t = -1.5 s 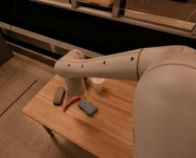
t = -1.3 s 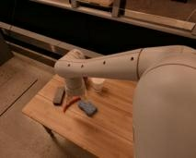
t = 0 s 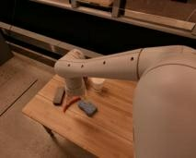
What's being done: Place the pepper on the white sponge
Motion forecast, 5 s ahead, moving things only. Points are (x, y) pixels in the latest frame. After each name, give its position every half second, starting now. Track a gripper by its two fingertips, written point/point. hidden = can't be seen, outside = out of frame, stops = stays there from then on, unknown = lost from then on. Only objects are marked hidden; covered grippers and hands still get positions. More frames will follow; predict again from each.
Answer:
robot's right gripper: (69, 103)/(88, 101) (69, 103)/(88, 101) (69, 103)/(88, 101) (69, 103)/(88, 101) (69, 103)/(88, 101) (68, 102)/(87, 99) (67, 99)/(85, 98) (66, 97)/(84, 99) stops

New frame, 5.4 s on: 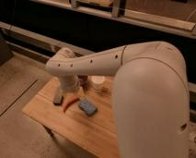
robot's right gripper: (67, 97)/(84, 99) (69, 96)/(86, 98) (71, 97)/(88, 99) (71, 98)/(87, 99) (71, 97)/(88, 99) (71, 97)/(88, 99) (71, 97)/(88, 99) (70, 94)/(86, 95) (68, 92)/(83, 93) stops

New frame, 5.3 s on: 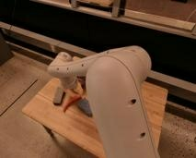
robot's right gripper: (67, 91)/(82, 93) (67, 91)/(82, 93) (67, 91)/(82, 93) (67, 92)/(83, 93) (69, 87)/(85, 88) (67, 91)/(83, 92) stops

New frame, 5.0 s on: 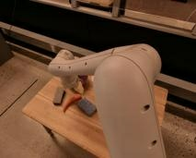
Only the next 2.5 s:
robot's right gripper: (67, 90)/(83, 92) (70, 84)/(86, 85) (69, 85)/(86, 85) (66, 88)/(83, 87) (69, 92)/(86, 92) (69, 95)/(85, 94)

